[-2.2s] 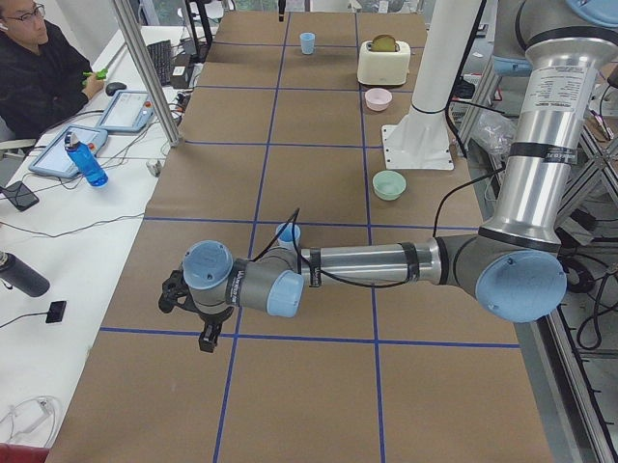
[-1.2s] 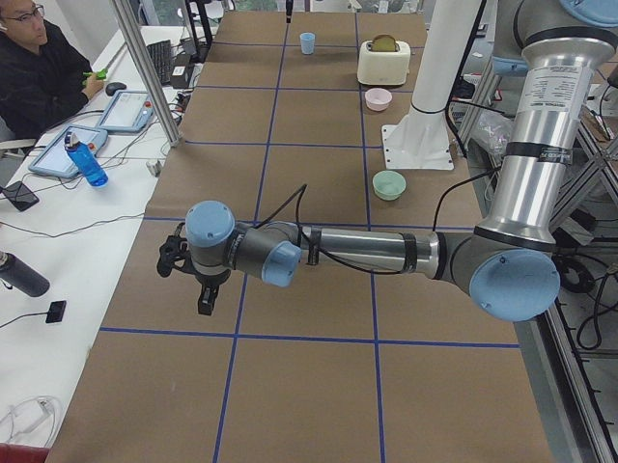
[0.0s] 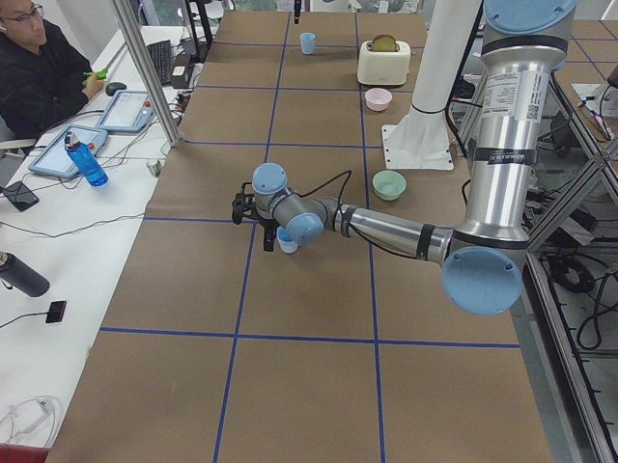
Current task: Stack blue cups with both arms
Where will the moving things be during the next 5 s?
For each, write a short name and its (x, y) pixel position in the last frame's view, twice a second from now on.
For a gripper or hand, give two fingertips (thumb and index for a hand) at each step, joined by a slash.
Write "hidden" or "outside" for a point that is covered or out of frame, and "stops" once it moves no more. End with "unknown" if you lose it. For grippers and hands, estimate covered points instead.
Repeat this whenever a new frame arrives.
light blue cup: (288, 238) (288, 238) (288, 238) (287, 232) (285, 221) (279, 197) (279, 171) (282, 150) (287, 139) (293, 133) (294, 133)
robot's left gripper: (270, 249)/(274, 223) (277, 252)/(281, 228) (283, 255)/(287, 232) (286, 252)/(289, 237) (287, 241)/(287, 240) (277, 203)/(277, 202) (280, 162)/(280, 162) (283, 148)/(283, 148) (287, 144)/(287, 143) (294, 140)/(294, 139) (295, 140)/(295, 139)
robot's right gripper: (289, 23)/(289, 15) (287, 23)/(286, 15) (285, 23)/(285, 15) (284, 23)/(284, 15) (283, 23)/(283, 15) (285, 26)/(285, 18) (289, 27)/(290, 19) (296, 29)/(296, 21) (298, 32)/(298, 24) stops

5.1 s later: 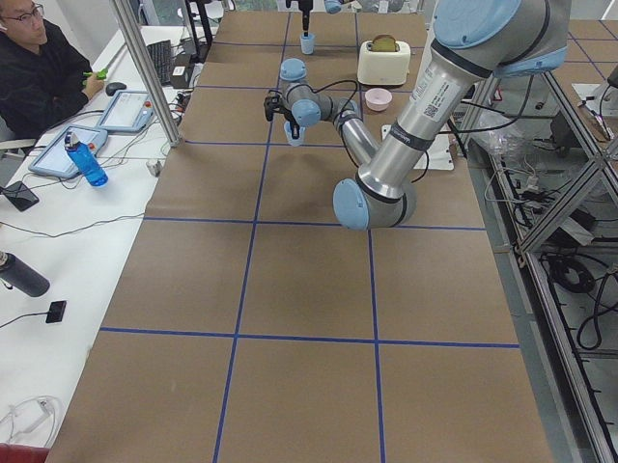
light blue cup: (307, 43) (307, 43) (307, 43) (307, 44) (305, 44) (303, 45) (300, 44) (290, 40) (275, 31) (273, 48) (276, 68)
robot's left gripper: (295, 140)/(295, 139) (301, 143)/(300, 142) (303, 142)/(302, 141) (303, 142)/(303, 142) (303, 145)/(304, 133) (304, 142)/(305, 123) (292, 143)/(294, 123) (264, 179)/(270, 157) (242, 241)/(254, 218) (228, 288)/(242, 262) (227, 310)/(243, 282)
robot's right gripper: (299, 35)/(299, 27) (298, 36)/(298, 28) (298, 36)/(298, 28) (298, 36)/(298, 28) (297, 36)/(297, 29) (294, 38)/(295, 34) (293, 38)/(293, 37) (282, 34)/(282, 33) (264, 20)/(265, 19) (262, 30)/(262, 30) (273, 60)/(273, 60)

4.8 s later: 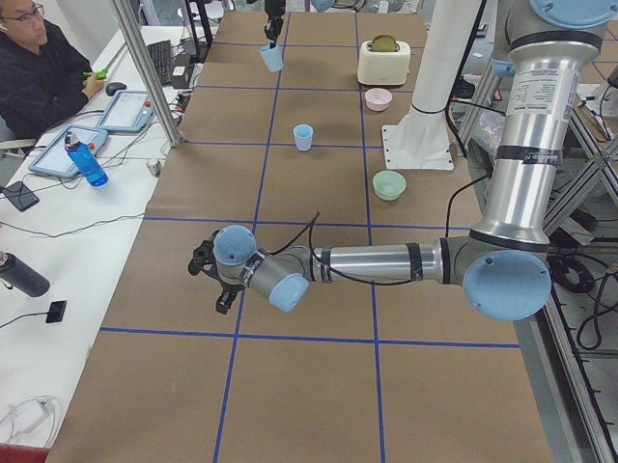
light blue cup: (272, 58) (281, 81) (286, 100) (290, 115) (292, 118) (293, 118) (295, 118) (298, 118) (300, 119) (301, 121) (302, 133)
robot's right gripper: (267, 47)/(268, 47) (279, 73)/(279, 72) (285, 92)/(285, 91) (289, 107)/(289, 106) (291, 109)/(291, 108) (292, 109)/(292, 108) (292, 109)/(292, 108) (295, 107)/(295, 107) (299, 111)/(299, 110) (299, 111)/(299, 111) (294, 111)/(296, 103)

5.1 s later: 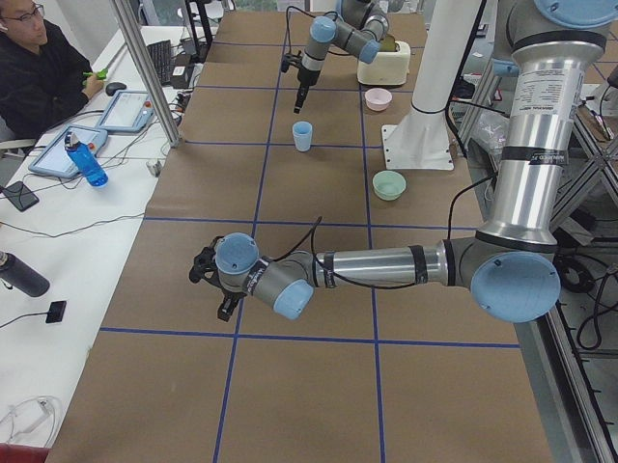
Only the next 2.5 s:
hand on the right: outside outside outside outside (53, 88)/(60, 94) (123, 62)/(132, 63)
robot's right gripper: (292, 110)/(294, 100) (266, 78)/(268, 68) (257, 35)/(257, 26) (273, 15)/(273, 8) (280, 14)/(281, 7) (278, 18)/(278, 11)

